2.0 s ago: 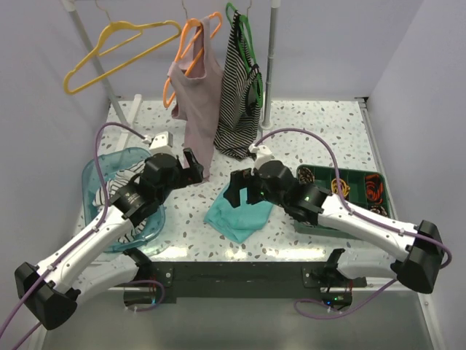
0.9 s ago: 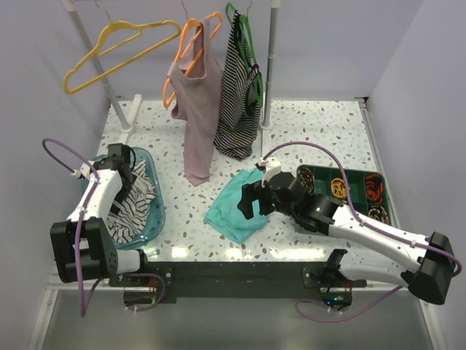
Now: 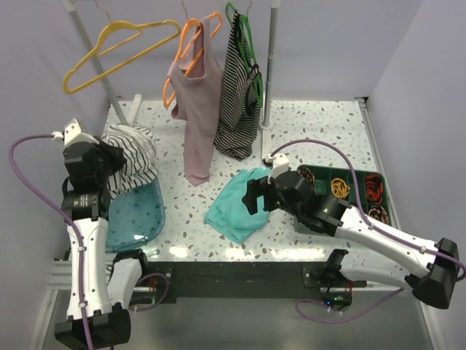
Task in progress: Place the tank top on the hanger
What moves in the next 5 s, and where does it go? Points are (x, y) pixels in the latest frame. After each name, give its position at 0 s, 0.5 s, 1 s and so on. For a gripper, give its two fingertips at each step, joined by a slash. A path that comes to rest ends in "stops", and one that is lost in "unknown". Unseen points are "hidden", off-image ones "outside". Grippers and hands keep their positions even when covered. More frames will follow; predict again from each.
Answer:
white tank top with black stripes: (129, 159) (168, 157) (213, 174) (245, 224) (246, 225) (247, 225) (243, 204) (231, 202) (222, 206) stops
robot's left gripper: (120, 149)/(120, 149) (145, 113)/(145, 113) (214, 158)/(214, 158) (239, 218)/(253, 231) (212, 193)/(228, 197) (220, 214)/(220, 214) (232, 142)/(232, 142) (208, 208)/(217, 210) (213, 182)/(225, 184) (237, 176)/(240, 176) (238, 178)/(244, 179)
robot's right gripper: (243, 199)/(266, 189) (250, 177)/(277, 169) (263, 171)/(292, 165) (262, 178)/(290, 172) (242, 194)/(265, 187) (243, 203)/(244, 203) (254, 146)/(254, 145) (252, 212)/(256, 210) (256, 196)/(274, 192) (261, 185)/(279, 184) (260, 184)/(278, 183)

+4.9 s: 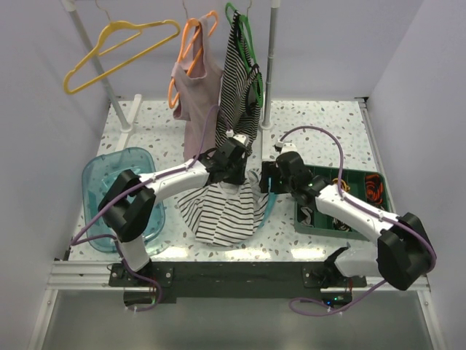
white tank top with black stripes: (222, 206) (222, 206) (224, 203) (222, 182) (220, 142) (240, 171) (241, 194) (237, 197) stops
robot's left gripper: (237, 178)/(243, 179) (239, 178)/(239, 178) (234, 173)/(234, 173) (212, 145)/(212, 145) (157, 76)/(157, 76) (197, 154)/(197, 154) (201, 196)/(212, 200) (163, 123)/(185, 124) (99, 60)/(132, 53) (37, 60)/(64, 48) (54, 63)/(70, 53)
robot's right gripper: (260, 184)/(278, 182) (255, 177)/(273, 176) (260, 173)/(264, 173) (271, 139)/(271, 139) (302, 64)/(302, 64) (284, 145)/(284, 145) (276, 200)/(284, 200) (272, 194)/(287, 192) (265, 190)/(280, 187) (260, 194)/(275, 189) (258, 193)/(272, 188)

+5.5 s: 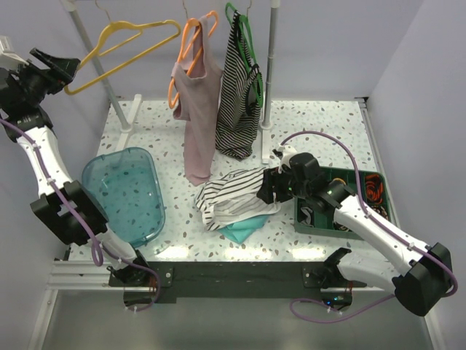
yellow hanger: (120, 50) (121, 48) (120, 49) (118, 49) (116, 48) (119, 49) (115, 46) (112, 41) (116, 61) (116, 64) (196, 105)
robot's left gripper: (63, 69)/(78, 60) (73, 70)/(89, 63) (73, 68)/(92, 61) (104, 59)/(124, 58) (106, 61)/(115, 61) (110, 62)/(111, 62) (109, 57)/(110, 57) (106, 55)/(107, 55) (110, 80)/(111, 80) (100, 88)/(101, 88) (169, 126)/(170, 126)
robot's right gripper: (258, 194)/(271, 189) (258, 194)/(271, 189) (258, 195)/(272, 191) (258, 196)/(272, 191) (258, 196)/(272, 191) (258, 195)/(272, 190) (259, 194)/(274, 189) (259, 194)/(274, 189) (260, 193)/(274, 188) (265, 193)/(280, 188) (281, 188)/(298, 185)

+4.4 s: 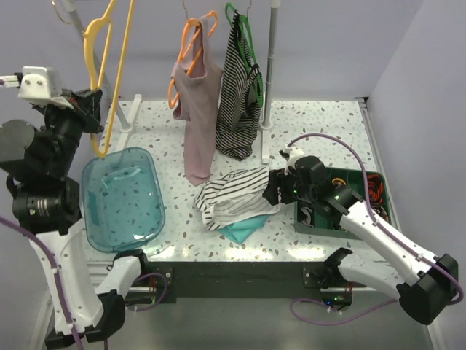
yellow hanger: (105, 58) (192, 97) (217, 152) (210, 170) (212, 187) (214, 195) (220, 194) (227, 191) (232, 189) (242, 194) (243, 195)
robot's left gripper: (97, 88)/(99, 88) (162, 122)/(163, 123) (196, 161)/(197, 162) (193, 177)/(193, 177) (194, 195)/(194, 196) (195, 200)/(195, 200) (201, 198)/(202, 199) (210, 194)/(211, 194) (219, 192)/(220, 193) (232, 197)/(232, 198) (231, 199)/(231, 200)
robot's right gripper: (264, 194)/(279, 189) (279, 187)/(296, 183) (280, 197)/(295, 195) (274, 199)/(282, 197) (280, 185)/(280, 185) (279, 174)/(280, 174) (275, 172)/(275, 172) (267, 169)/(267, 169) (266, 169)/(266, 169) (263, 170)/(276, 166) (255, 181)/(270, 171)

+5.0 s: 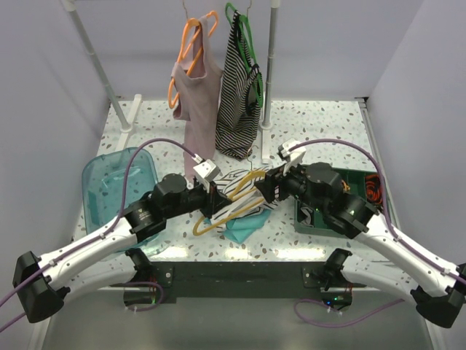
yellow hanger: (243, 195) (247, 194) (252, 193) (252, 192) (254, 194) (255, 195) (258, 192) (265, 185) (268, 183) stops
robot's left gripper: (231, 200)/(231, 200) (232, 202)/(232, 202) (237, 200)/(237, 201) (226, 189)/(238, 196) (208, 204)/(213, 205) (209, 225)/(220, 226) (219, 223)/(222, 223) (210, 213)/(210, 213) (206, 207)/(206, 207) (210, 206)/(210, 206) (226, 193)/(226, 193)
robot's right gripper: (255, 182)/(270, 171) (244, 175)/(258, 166) (252, 164)/(253, 164) (254, 165)/(254, 165) (255, 167)/(256, 167) (255, 168)/(255, 168) (257, 166)/(258, 166) (269, 157)/(270, 157) (275, 152)/(276, 152) (278, 150)/(279, 150) (279, 148)/(279, 148)

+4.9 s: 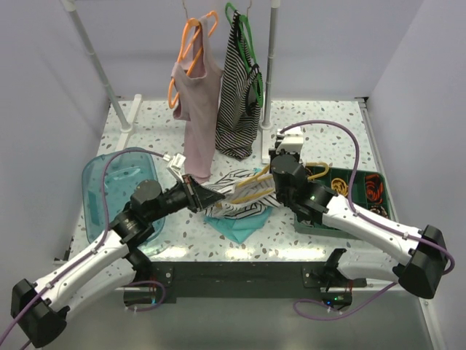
white tank top with black stripes: (240, 195) (239, 195) (237, 193) (236, 191) (235, 189) (233, 188) (233, 189) (233, 189) (234, 189) (233, 188) (228, 182)
yellow hanger: (270, 181) (268, 179) (261, 168) (252, 164) (245, 160) (242, 159) (240, 160) (240, 161) (238, 162) (221, 165) (208, 152)
robot's left gripper: (224, 195)/(224, 195) (223, 188)/(223, 188) (208, 183)/(210, 183) (214, 172)/(214, 172) (200, 163)/(202, 163) (180, 144)/(195, 150) (193, 156)/(209, 169) (198, 170)/(207, 179) (208, 184)/(209, 184) (202, 195)/(203, 196) (182, 186)/(183, 187)
robot's right gripper: (280, 148)/(280, 148) (279, 146)/(279, 146) (276, 140)/(276, 140) (268, 132)/(268, 132) (251, 133)/(251, 133) (248, 125)/(249, 125) (250, 126)/(250, 126) (248, 130)/(248, 129) (245, 131)/(246, 131) (227, 146)/(257, 139) (258, 152)/(289, 147)

